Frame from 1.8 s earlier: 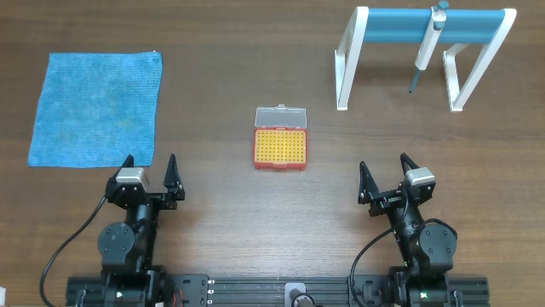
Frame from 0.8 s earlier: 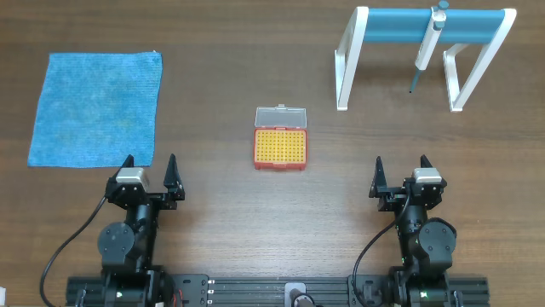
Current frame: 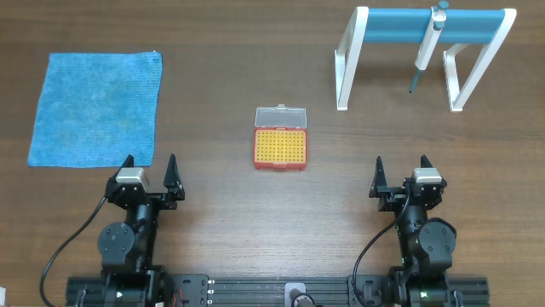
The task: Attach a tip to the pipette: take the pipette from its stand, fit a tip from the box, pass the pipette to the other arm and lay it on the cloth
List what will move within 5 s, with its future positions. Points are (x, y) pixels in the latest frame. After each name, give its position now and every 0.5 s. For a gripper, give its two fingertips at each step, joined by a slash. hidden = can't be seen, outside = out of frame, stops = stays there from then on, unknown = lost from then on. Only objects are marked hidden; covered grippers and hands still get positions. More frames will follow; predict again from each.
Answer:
white and blue pipette: (430, 41) (430, 41) (430, 41) (430, 41) (430, 40) (429, 39) (429, 38) (429, 38) (426, 36) (422, 33) (373, 63)
right gripper: (379, 156)/(424, 155) (379, 156)/(424, 155) (380, 154)/(425, 153) (381, 153)/(427, 152) (391, 103)/(434, 102) (402, 53)/(442, 53) (404, 45)/(444, 45) (402, 45)/(440, 45) (402, 41)/(435, 41) (404, 37)/(430, 36) (357, 66)/(380, 64)

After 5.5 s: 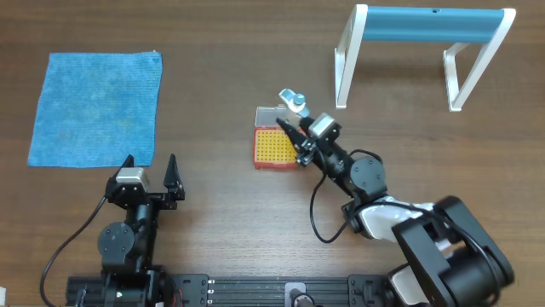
white and blue pipette: (295, 115) (287, 115) (285, 116) (284, 116) (284, 117) (283, 119) (284, 119) (287, 118) (288, 119) (287, 119) (277, 111)
right gripper: (277, 119)/(299, 115) (271, 121)/(292, 117) (269, 122)/(290, 117) (269, 123)/(290, 118) (269, 124)/(290, 119) (269, 125)/(289, 120) (270, 126)/(290, 121) (273, 125)/(293, 120) (273, 126)/(293, 120) (272, 127)/(293, 121) (263, 123)/(282, 115)

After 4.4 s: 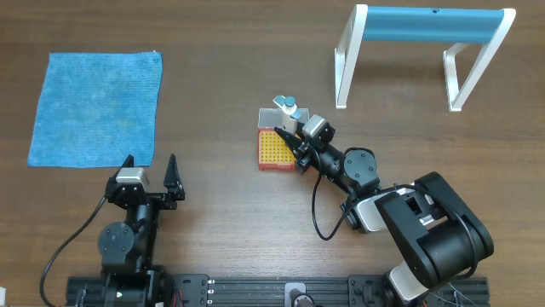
white and blue pipette: (289, 120) (279, 112) (276, 111) (277, 113) (278, 113) (277, 115) (275, 119) (270, 117) (268, 123) (258, 123) (191, 108)
yellow pipette tip: hidden (276, 143) (277, 158) (278, 182) (275, 184) (273, 191) (272, 195) (266, 195) (266, 204) (269, 210) hidden
left gripper: (130, 155)/(173, 154) (130, 155)/(173, 154) (130, 155)/(173, 154) (130, 155)/(173, 154) (164, 160)/(182, 154) (178, 137)/(180, 134) (210, 96)/(215, 101) (263, 91)/(262, 107) (281, 97)/(283, 112) (265, 96)/(274, 101) (194, 83)/(205, 87)
right gripper: (274, 128)/(295, 122) (264, 124)/(284, 116) (261, 126)/(280, 117) (261, 133)/(279, 121) (261, 131)/(279, 120) (260, 134)/(278, 123) (258, 138)/(276, 127) (253, 139)/(270, 126) (251, 148)/(268, 129) (258, 156)/(275, 125) (303, 147)/(322, 125)

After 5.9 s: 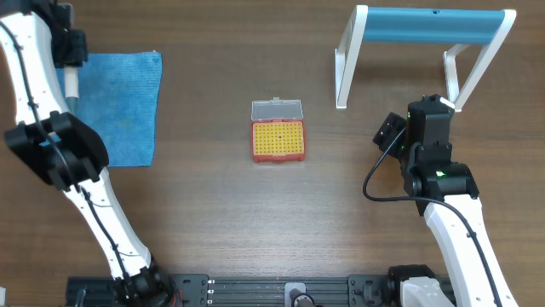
white and blue pipette: (72, 81) (92, 92) (103, 97) stops
left gripper: (66, 61)/(80, 61) (88, 71)/(102, 73) (96, 77)/(114, 81) (87, 86)/(119, 92) (72, 142)/(120, 142) (56, 198)/(121, 191) (70, 229)/(123, 212) (78, 234)/(127, 214) (87, 180)/(137, 168) (103, 143)/(154, 142) (122, 151)/(168, 149)
right gripper: (382, 130)/(407, 125) (385, 137)/(412, 130) (384, 137)/(412, 130) (386, 137)/(416, 132) (406, 137)/(445, 139) (425, 137)/(474, 147) (423, 173)/(473, 180) (414, 198)/(466, 205) (409, 206)/(459, 213) stops

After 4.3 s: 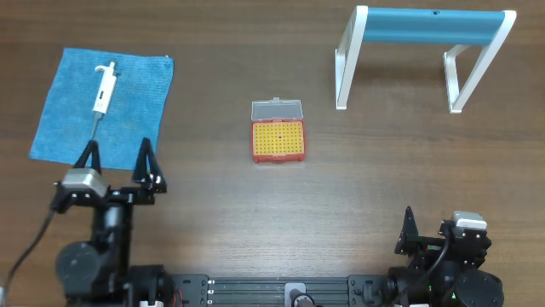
left gripper: (93, 140)/(146, 138) (118, 148)/(165, 147) (128, 156)/(172, 153) stops
right gripper: (409, 206)/(458, 214) (409, 206)/(458, 214) (409, 206)/(458, 214) (402, 177)/(454, 182) (394, 148)/(450, 149) (375, 156)/(423, 155) stops

